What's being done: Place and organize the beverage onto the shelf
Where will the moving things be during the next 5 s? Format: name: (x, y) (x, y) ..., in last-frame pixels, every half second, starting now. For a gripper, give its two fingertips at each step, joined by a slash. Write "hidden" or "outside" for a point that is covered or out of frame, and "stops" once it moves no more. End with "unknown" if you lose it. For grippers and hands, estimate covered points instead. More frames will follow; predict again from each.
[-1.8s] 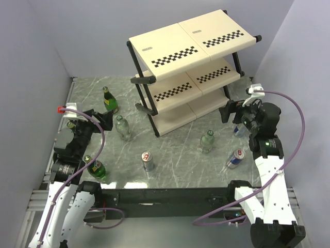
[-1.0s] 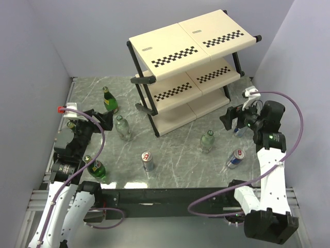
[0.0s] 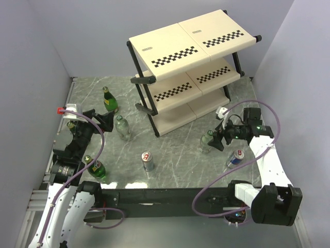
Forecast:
clear glass bottle: (207, 142) (207, 142) (207, 142) (208, 142) (212, 140) (215, 135) (214, 131) (212, 131) (210, 131) (208, 132) (207, 131)
robot's left gripper: (95, 110)/(113, 111) (95, 110)/(113, 111) (95, 110)/(113, 111) (98, 110)/(116, 112) (103, 110)/(120, 113) (107, 111)/(124, 116) (134, 119)/(145, 130) (160, 132)/(170, 145) (180, 133)/(192, 146) (191, 130)/(203, 143) (198, 126)/(209, 140)
robot's right gripper: (208, 143)/(215, 130) (205, 141)/(211, 129) (206, 138)/(210, 130) (206, 135)/(209, 130) (211, 132)/(214, 128) (214, 126)/(218, 123) (213, 121)/(217, 118) (212, 120)/(217, 118) (209, 122)/(214, 119) stops

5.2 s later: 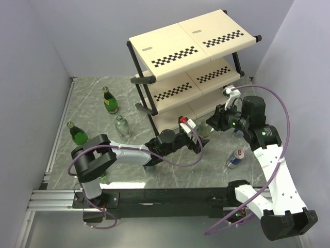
clear glass bottle: (206, 130) (206, 130) (206, 130) (205, 131) (201, 129) (191, 113) (183, 98) (180, 92) (178, 89) (175, 85) (173, 84)
robot's left gripper: (197, 126)/(209, 140) (202, 123)/(213, 137) (204, 125)/(214, 135) (200, 131)/(209, 141) (198, 127)/(207, 138) (186, 110)/(198, 119) (179, 99)/(192, 106) (174, 91)/(188, 97) (172, 88)/(186, 93) (169, 83)/(184, 86) (166, 82)/(181, 84)
robot's right gripper: (207, 121)/(211, 118) (206, 120)/(210, 118) (206, 120)/(210, 118) (203, 116)/(214, 110) (213, 112)/(230, 104) (229, 110)/(246, 109) (226, 112)/(243, 110) stops

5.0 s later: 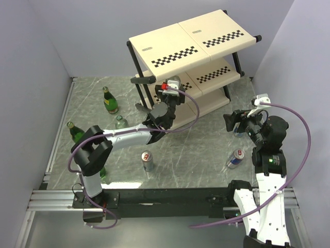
robot's left gripper: (167, 82)/(181, 84) (164, 81)/(178, 81) (162, 80)/(176, 80) (160, 79)/(177, 79) (159, 78)/(179, 78) (159, 80)/(180, 79) (162, 88)/(183, 89) (158, 92)/(180, 92) (156, 98)/(176, 103) (127, 113)/(145, 115) (114, 119)/(127, 116)
robot's right gripper: (224, 114)/(241, 111) (225, 114)/(241, 111) (224, 114)/(241, 111) (224, 114)/(240, 111) (224, 114)/(240, 111) (224, 114)/(240, 110) (224, 114)/(240, 110) (224, 115)/(240, 110) (220, 119)/(235, 111) (202, 144)/(208, 130) (198, 149)/(202, 134)

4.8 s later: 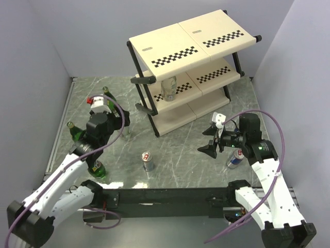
clear glass bottle: (123, 128) (123, 128) (123, 128) (123, 128) (123, 128) (123, 128) (122, 128) (122, 128) (124, 126) (130, 126) (142, 132)
robot's left gripper: (113, 116)/(128, 112) (114, 121)/(126, 118) (117, 115)/(123, 114) (117, 116)/(123, 114) (116, 115)/(123, 114) (117, 116)/(122, 115) (116, 117)/(122, 117) (117, 117)/(122, 117) (118, 112)/(124, 112) (123, 109)/(129, 109) (137, 117)/(142, 118)
robot's right gripper: (198, 148)/(202, 133) (198, 149)/(202, 134) (198, 149)/(203, 134) (197, 149)/(202, 134) (198, 149)/(202, 134) (197, 149)/(202, 134) (198, 149)/(202, 134) (197, 150)/(202, 135) (188, 153)/(190, 137) (176, 144)/(180, 129) (171, 139)/(177, 123)

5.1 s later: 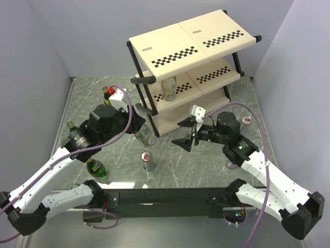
clear glass bottle: (144, 133) (161, 138) (171, 135) (175, 132) (177, 131) (177, 132) (184, 126) (192, 120) (196, 108) (195, 96) (192, 89)
robot's left gripper: (140, 118)/(145, 119) (158, 123)/(164, 125) (171, 121)/(177, 123) (175, 120)/(180, 122) (177, 118)/(182, 120) (177, 118)/(183, 120) (172, 106)/(186, 110) (152, 113)/(167, 121) (132, 111)/(151, 117) (123, 117)/(143, 123) (119, 117)/(140, 122)
robot's right gripper: (171, 140)/(177, 124) (171, 145)/(176, 129) (171, 143)/(177, 127) (169, 142)/(176, 126) (168, 141)/(174, 126) (168, 141)/(174, 128) (174, 147)/(180, 134) (184, 133)/(193, 123) (185, 111)/(195, 102) (184, 99)/(195, 91) (181, 92)/(192, 85)

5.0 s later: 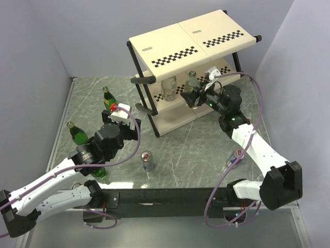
clear glass bottle: (192, 89) (191, 84) (190, 80) (189, 76) stops
robot's right gripper: (181, 92)/(192, 84) (180, 87)/(190, 80) (178, 82)/(188, 75) (178, 76)/(189, 70) stops

